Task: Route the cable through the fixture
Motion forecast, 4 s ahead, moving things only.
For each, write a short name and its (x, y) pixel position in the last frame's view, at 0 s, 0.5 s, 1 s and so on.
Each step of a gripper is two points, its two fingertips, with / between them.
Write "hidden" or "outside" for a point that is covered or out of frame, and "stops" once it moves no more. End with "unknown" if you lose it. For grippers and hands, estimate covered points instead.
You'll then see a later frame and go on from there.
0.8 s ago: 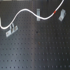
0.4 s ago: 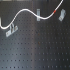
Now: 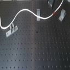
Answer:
white cable with red mark: (31, 12) (36, 16) (38, 17) (38, 18) (39, 18) stops
robot gripper: outside (66, 9)/(67, 8) (65, 9)/(66, 8) (63, 9)/(65, 8) (62, 9)/(64, 8) (61, 9)/(63, 9) (59, 10)/(61, 9) (58, 10)/(59, 9) (56, 11)/(58, 10)

